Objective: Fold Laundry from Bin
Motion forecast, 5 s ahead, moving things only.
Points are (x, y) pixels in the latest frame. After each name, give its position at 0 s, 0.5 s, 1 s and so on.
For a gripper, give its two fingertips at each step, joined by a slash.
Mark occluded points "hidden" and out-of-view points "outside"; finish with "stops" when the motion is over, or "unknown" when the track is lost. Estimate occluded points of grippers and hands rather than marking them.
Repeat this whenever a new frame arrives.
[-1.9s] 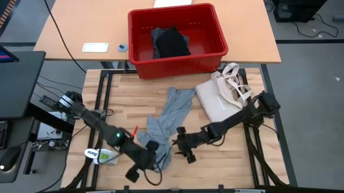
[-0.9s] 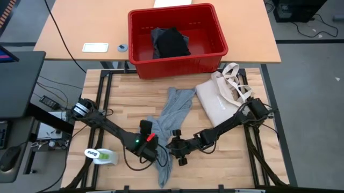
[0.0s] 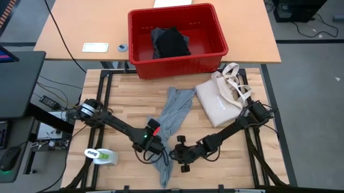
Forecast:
grey t-shirt: (167, 131) (166, 129) (178, 136) (183, 139) (183, 139) (185, 139) (183, 143) (185, 144) (188, 144) (190, 144) (191, 144)
robot's left gripper: (150, 131)/(148, 133) (159, 125)/(159, 125) (197, 146)/(197, 147) (187, 152)/(182, 160) (172, 147)/(168, 156) (167, 143)/(166, 145) (146, 143)/(146, 144) (130, 146)/(130, 147) (134, 168)/(134, 168) (163, 171)/(163, 171) (169, 167)/(169, 167)
robot's right gripper: (172, 159)/(171, 153) (186, 157)/(186, 151) (200, 157)/(201, 151) (206, 156)/(207, 150) (197, 162)/(197, 156) (207, 151)/(207, 148) (221, 151)/(221, 151) (245, 163)/(245, 163) (245, 181)/(245, 180) (208, 172)/(208, 171) (196, 166)/(196, 165)

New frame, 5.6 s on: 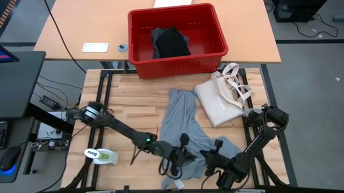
grey t-shirt: (192, 143) (194, 143) (192, 142) (192, 143) (192, 143) (189, 134) (187, 131) stops
robot's left gripper: (197, 157)/(197, 157) (201, 139)/(201, 140) (201, 136)/(200, 138) (200, 140)/(198, 149) (187, 116)/(187, 123) (171, 99)/(173, 104) (170, 101)/(171, 107) (178, 131)/(176, 138) (168, 134)/(166, 141) stops
robot's right gripper: (200, 150)/(201, 150) (200, 138)/(200, 137) (204, 147)/(204, 147) (208, 151)/(209, 150) (212, 151)/(213, 150) (210, 149)/(212, 148) (204, 143)/(205, 141) (191, 142)/(193, 137) (181, 143)/(181, 138) (177, 146)/(177, 141) (177, 140)/(177, 140)

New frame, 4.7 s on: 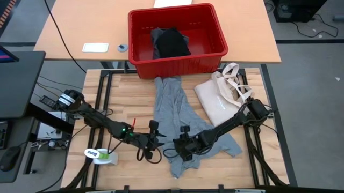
grey t-shirt: (187, 131) (187, 130) (190, 127) (191, 131) (191, 142) (190, 141) (182, 134) (177, 131) (177, 131) (179, 133) (181, 135)
robot's left gripper: (166, 136)/(165, 143) (166, 133)/(165, 140) (166, 130)/(166, 137) (165, 131)/(165, 138) (165, 135)/(164, 141) (167, 110)/(168, 116) (139, 96)/(142, 101) (150, 115)/(151, 121) (160, 143)/(159, 150) (160, 131)/(160, 137) (155, 118)/(156, 124)
robot's right gripper: (178, 144)/(178, 140) (179, 136)/(179, 135) (204, 132)/(205, 131) (190, 161)/(190, 160) (186, 158)/(186, 157) (204, 154)/(205, 150) (208, 152)/(210, 148) (199, 153)/(200, 148) (187, 162)/(188, 157) (175, 158)/(175, 154) (195, 179)/(193, 174)

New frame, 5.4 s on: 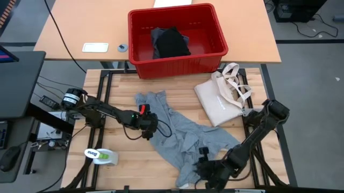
grey t-shirt: (182, 137) (174, 133) (166, 129) (166, 129) (166, 129) (166, 130) (166, 130) (167, 131) (168, 133) stops
robot's left gripper: (152, 116)/(153, 122) (131, 111)/(133, 116) (141, 115)/(143, 121) (148, 120)/(150, 126) (145, 121)/(146, 128) (141, 125)/(143, 131) (141, 124)/(143, 131) (145, 126)/(146, 132) (150, 127)/(151, 134) (165, 139)/(165, 146) (177, 147)/(175, 153)
robot's right gripper: (193, 169)/(192, 164) (190, 165)/(190, 160) (180, 157)/(181, 152) (170, 149)/(170, 144) (162, 150)/(161, 145) (165, 144)/(164, 139) (165, 145)/(165, 145) (169, 164)/(169, 163) (178, 158)/(178, 157) (188, 164)/(188, 159) (192, 166)/(193, 160)

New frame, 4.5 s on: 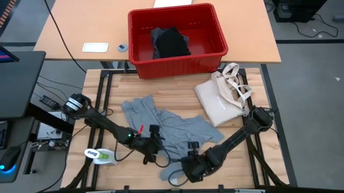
robot's left gripper: (165, 139)/(165, 146) (177, 147)/(175, 153) (182, 146)/(180, 151) (180, 149)/(180, 149) (175, 135)/(175, 135) (174, 133)/(174, 133) (175, 138)/(175, 138) (173, 145)/(173, 145) (175, 144)/(175, 144) (176, 133)/(176, 133) (175, 133)/(175, 133)
robot's right gripper: (188, 164)/(188, 159) (192, 166)/(193, 160) (194, 167)/(194, 161) (194, 167)/(194, 161) (195, 158)/(196, 152) (196, 154)/(198, 148) (184, 151)/(185, 144) (186, 146)/(189, 138) (177, 147)/(177, 139) (178, 162)/(178, 153) (179, 151)/(179, 150)

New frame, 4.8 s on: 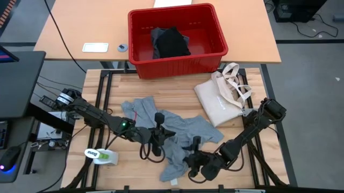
grey t-shirt: (171, 135) (171, 134) (174, 133) (175, 132) (177, 130) (177, 129) (177, 129) (181, 131) stops
robot's left gripper: (175, 133)/(175, 133) (177, 127)/(177, 127) (189, 104)/(189, 104) (184, 119)/(184, 119) (155, 127)/(155, 127) (147, 107)/(147, 107) (146, 101)/(146, 101) (147, 101)/(147, 101) (148, 106)/(148, 106) (168, 109)/(168, 109) (175, 112)/(175, 113)
robot's right gripper: (179, 155)/(180, 148) (189, 148)/(189, 148) (209, 137)/(210, 137) (214, 132)/(215, 130) (226, 143)/(230, 136) (192, 160)/(194, 152) (189, 161)/(190, 154) (214, 168)/(214, 162) (203, 159)/(205, 153) (196, 148)/(197, 142) (193, 139)/(194, 134)

